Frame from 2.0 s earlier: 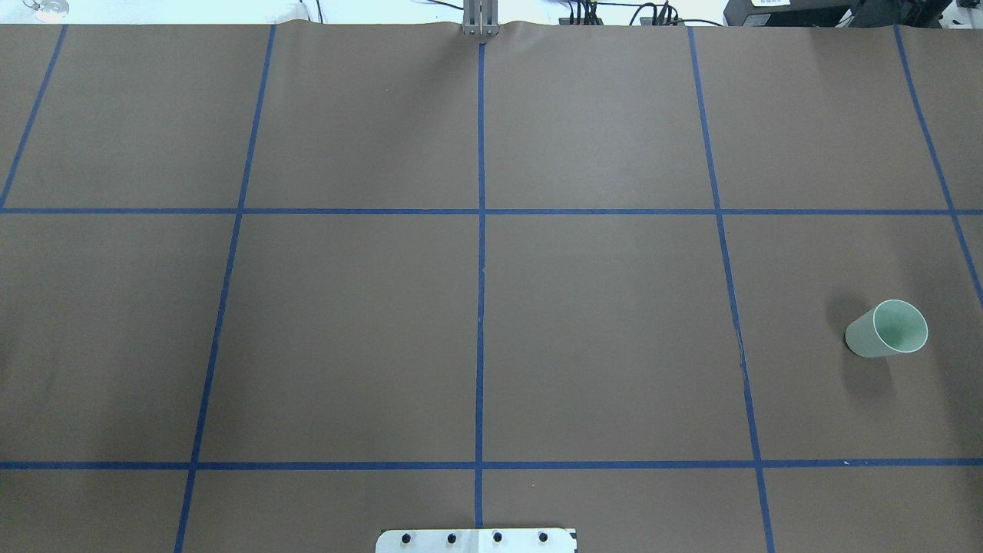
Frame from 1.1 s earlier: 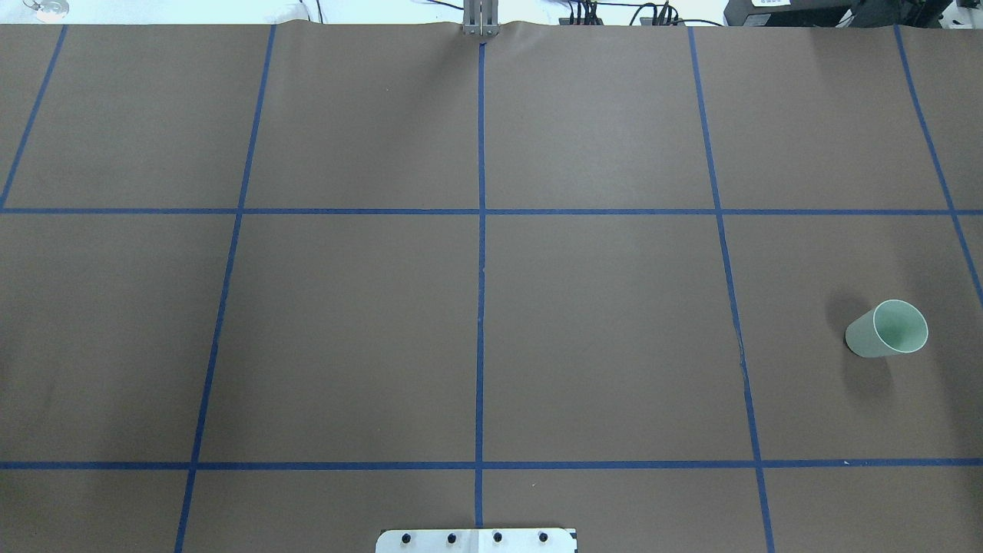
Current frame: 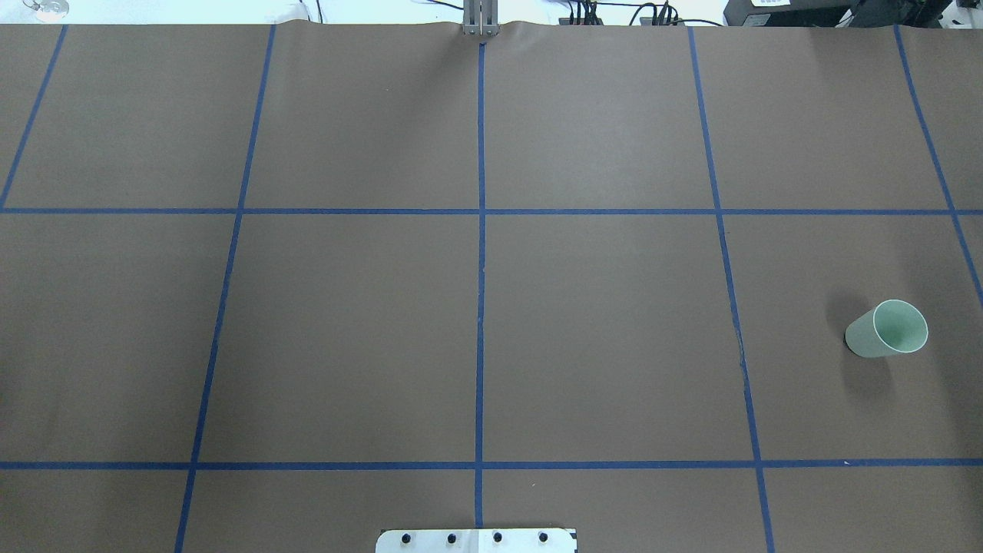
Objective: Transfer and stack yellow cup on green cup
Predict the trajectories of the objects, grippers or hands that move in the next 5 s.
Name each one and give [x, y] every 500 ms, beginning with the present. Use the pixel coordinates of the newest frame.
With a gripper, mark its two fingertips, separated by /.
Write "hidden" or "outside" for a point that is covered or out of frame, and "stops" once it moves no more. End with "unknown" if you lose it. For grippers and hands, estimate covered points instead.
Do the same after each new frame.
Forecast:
yellow cup: hidden hidden hidden hidden hidden hidden hidden [192, 221] [246, 207] [292, 182] [330, 174]
robot's left gripper: outside outside outside outside outside [13, 219]/[36, 239] [117, 203]/[126, 238] [218, 207]/[223, 244] [270, 194]/[276, 231] [311, 167]/[317, 208] [357, 165]/[363, 208]
robot's right gripper: outside outside outside outside outside outside outside outside [864, 118]/[911, 116] [659, 138]/[719, 146] [510, 183]/[579, 193]

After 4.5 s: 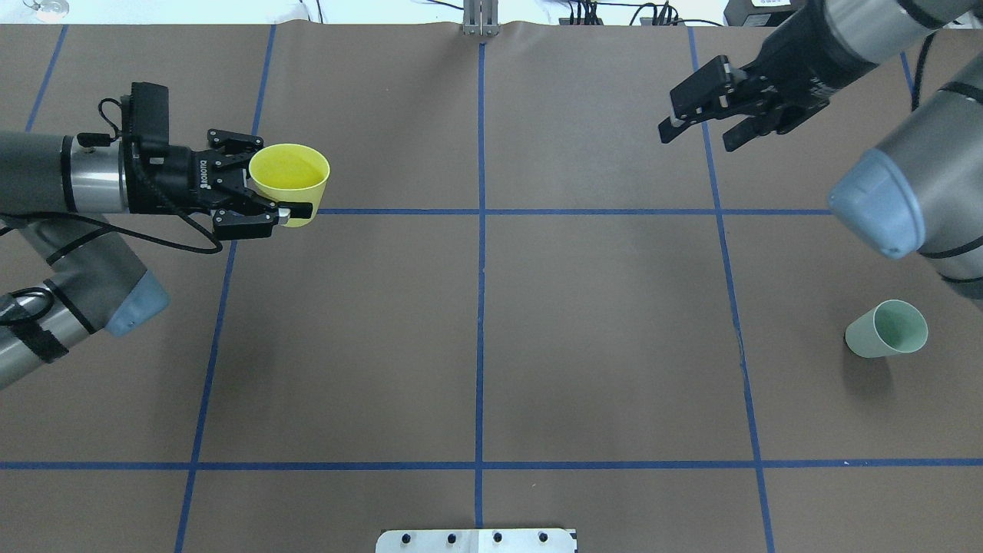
yellow cup: [290, 183] [329, 175] [372, 204] [397, 223] [398, 224] [398, 224] [398, 224] [395, 226] [396, 230] [405, 233] [503, 163]
robot's left gripper: [308, 169]/[314, 210] [355, 163]/[361, 207] [397, 197]/[404, 241] [410, 206]/[417, 251] [411, 207]/[418, 252] [411, 207]/[418, 252] [411, 207]/[418, 252] [411, 207]/[418, 253] [414, 213]/[420, 261] [408, 217]/[416, 278] [403, 201]/[415, 261]
robot's right gripper: [667, 136]/[726, 144] [517, 182]/[585, 192] [413, 189]/[487, 201] [381, 178]/[455, 195] [395, 186]/[466, 201] [399, 209]/[469, 221] [399, 217]/[462, 226] [402, 224]/[444, 229] [420, 227]/[426, 228] [447, 218]/[452, 219] [527, 168]/[530, 169]

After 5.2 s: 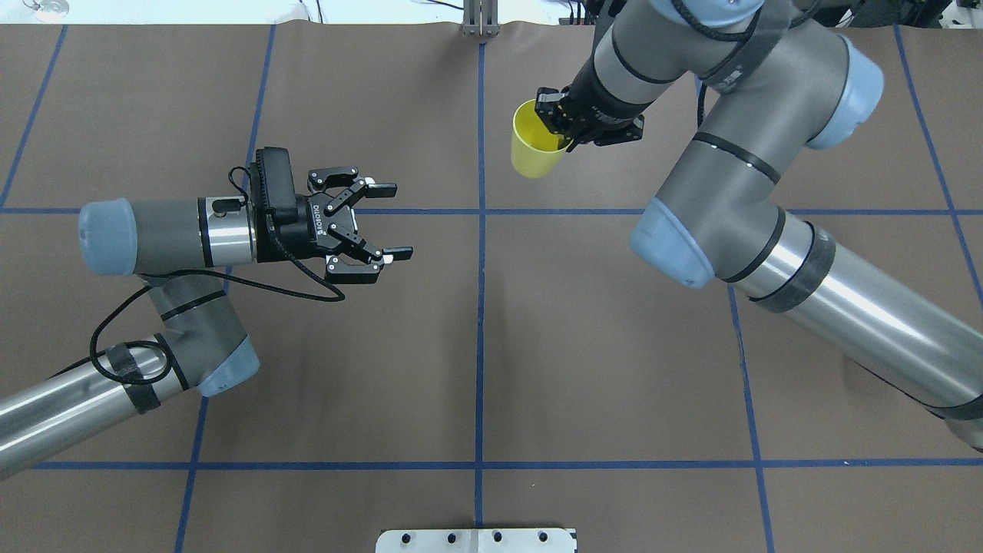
yellow cup: [538, 138] [624, 107] [714, 120] [743, 126] [871, 145] [949, 175] [967, 217] [946, 254] [936, 277] [926, 300] [899, 324]
robot's left gripper: [398, 192]/[412, 250] [345, 135]/[369, 185] [236, 79]/[272, 121] [95, 73]/[139, 112] outside outside outside outside stops
robot's right gripper: [562, 144]/[565, 145] [664, 108]/[667, 109] [736, 123]/[739, 123] [805, 133]/[808, 133] [896, 144]/[898, 143] [978, 171]/[981, 170] outside [964, 265]/[966, 265] [950, 295]/[952, 295] [943, 303]/[945, 303] [930, 308]/[947, 306]

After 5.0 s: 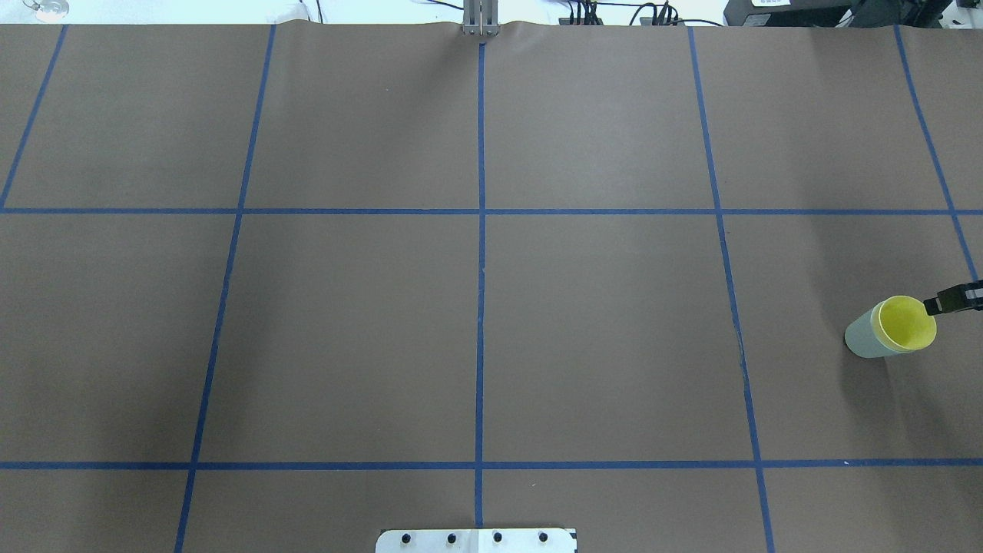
robot's right gripper: [929, 308]/[947, 305] [926, 297]/[980, 291] outside outside outside stops

